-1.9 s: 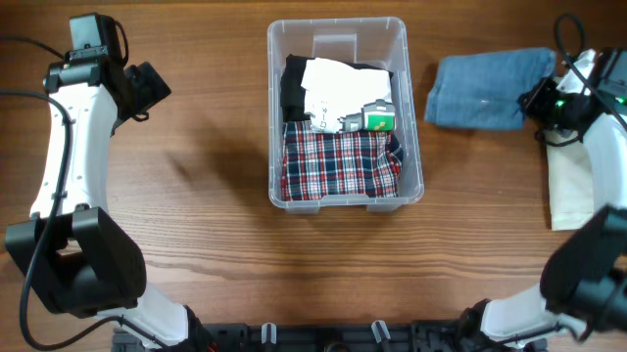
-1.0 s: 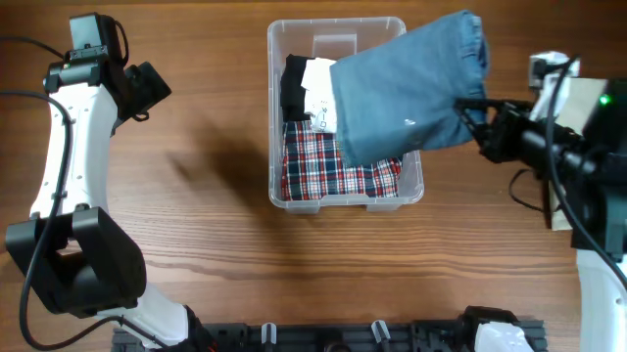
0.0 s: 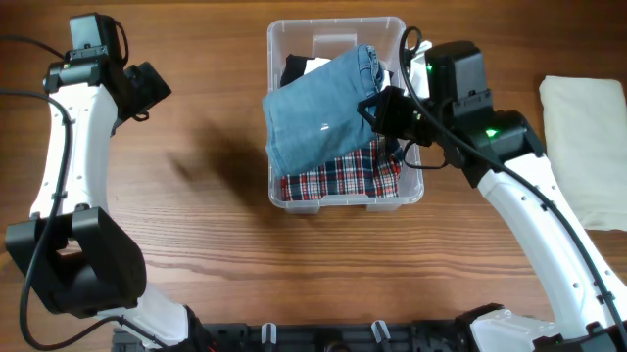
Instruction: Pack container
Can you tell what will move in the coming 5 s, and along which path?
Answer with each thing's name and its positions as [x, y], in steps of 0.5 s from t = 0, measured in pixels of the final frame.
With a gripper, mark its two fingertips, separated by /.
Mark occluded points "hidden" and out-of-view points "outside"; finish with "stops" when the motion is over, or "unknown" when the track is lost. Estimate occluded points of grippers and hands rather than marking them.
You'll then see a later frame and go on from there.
folded blue jeans: [324, 110] [329, 131] [333, 142] [335, 147] [337, 150] stops
robot's right gripper: [362, 107]/[365, 108] [368, 140]/[371, 141] [369, 151]/[384, 154] [375, 153]/[401, 152] [382, 112]/[382, 112] [365, 130]/[365, 130] [379, 112]/[379, 112] [598, 151]/[603, 157] [599, 170]/[600, 170] [616, 164]/[616, 164] [577, 178]/[577, 178]

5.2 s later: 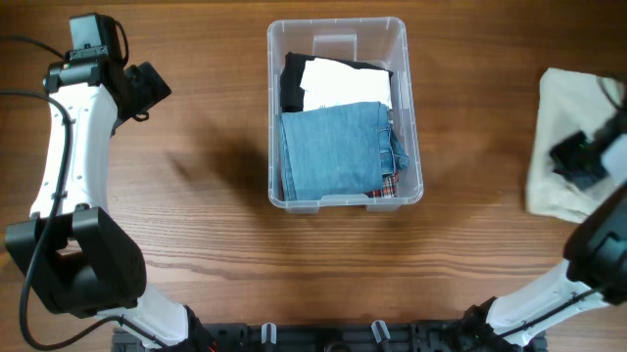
folded cream cloth: [576, 148] [500, 139] [497, 136] [497, 136] [497, 136] [496, 135] [516, 126] [514, 90] [436, 62] [366, 75] [333, 80]
robot's right gripper: [553, 164]/[553, 165] [467, 138]/[467, 138] [524, 130]/[531, 139] [541, 138]/[567, 176] [526, 141]/[549, 176] [526, 151]/[526, 152] [533, 127]/[534, 128] [569, 67]/[570, 68] [414, 49]/[415, 48] [355, 62]/[355, 61] [343, 74]/[343, 74]

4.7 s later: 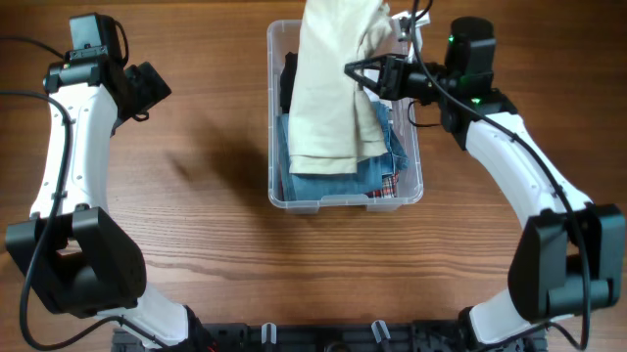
folded cream cloth: [338, 80] [330, 79] [321, 78] [330, 88] [338, 103] [338, 103] [338, 105] [341, 110] stops
robot's right gripper: [347, 70]/[347, 70] [343, 75]/[343, 75] [333, 63]/[333, 63] [339, 76]/[339, 76] [344, 82]/[345, 82] [335, 89]/[336, 89] [343, 85]/[356, 84] [370, 81]/[401, 79] [394, 66]/[395, 66] [367, 80]/[368, 80] [368, 98]/[368, 98]

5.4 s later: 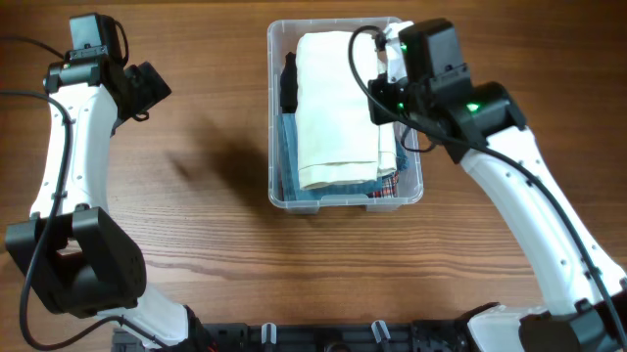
robot's right gripper: [374, 90]/[375, 90] [366, 156]/[366, 156] [352, 143]/[352, 143] [323, 167]/[324, 167] [321, 151]/[322, 150] [496, 278]/[509, 257] outside outside/[562, 348] outside [530, 317]/[570, 273] [386, 239]/[434, 192]

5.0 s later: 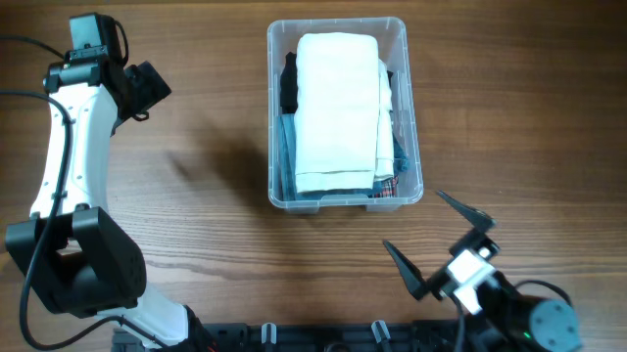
robot's left gripper: [115, 121]/[157, 93] [115, 121]/[157, 93] [115, 121]/[157, 93] [115, 121]/[157, 93] [115, 121]/[157, 93] [115, 121]/[157, 93] [113, 119]/[156, 90] [40, 112]/[101, 73] outside/[42, 202] [4, 347]/[74, 330] [86, 303]/[141, 277]
robot's right gripper: [386, 239]/[434, 192] [392, 214]/[438, 180] [400, 204]/[449, 175] [418, 194]/[471, 173] [450, 179]/[506, 176] stops

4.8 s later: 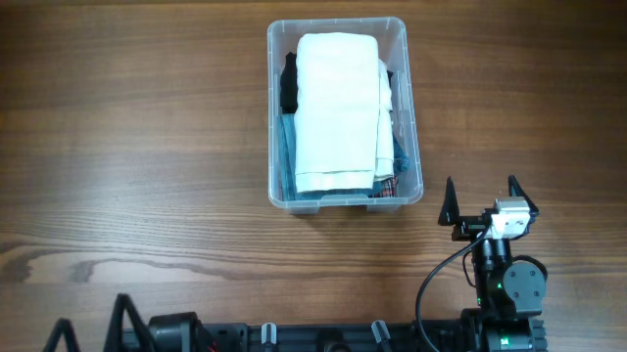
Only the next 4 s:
robot's left gripper: [60, 315]/[120, 290] [96, 238]/[148, 219] [157, 180]/[205, 180] [169, 186]/[221, 190] stops

